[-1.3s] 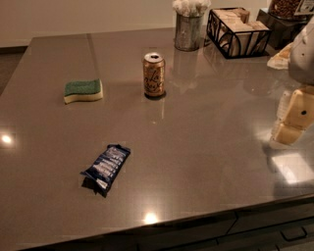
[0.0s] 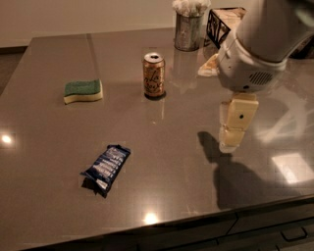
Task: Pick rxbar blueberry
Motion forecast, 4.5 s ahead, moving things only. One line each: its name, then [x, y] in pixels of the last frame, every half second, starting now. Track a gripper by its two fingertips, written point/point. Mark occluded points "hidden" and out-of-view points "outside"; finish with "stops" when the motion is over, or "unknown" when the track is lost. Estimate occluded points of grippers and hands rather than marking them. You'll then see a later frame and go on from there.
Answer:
blue RXBAR snack bar: [107, 167] [107, 167] [107, 167] [107, 167] [107, 167] [107, 167] [107, 167] [107, 165] [111, 157] [116, 150]
robot gripper: [227, 150]/[199, 73] [202, 158]/[166, 86] [184, 168]/[140, 102] [170, 181]/[119, 121] [152, 195]/[96, 137] [136, 195]/[92, 148] [120, 195]/[88, 159] [112, 183]/[96, 160] [114, 172]/[103, 153] [117, 165]/[107, 146]

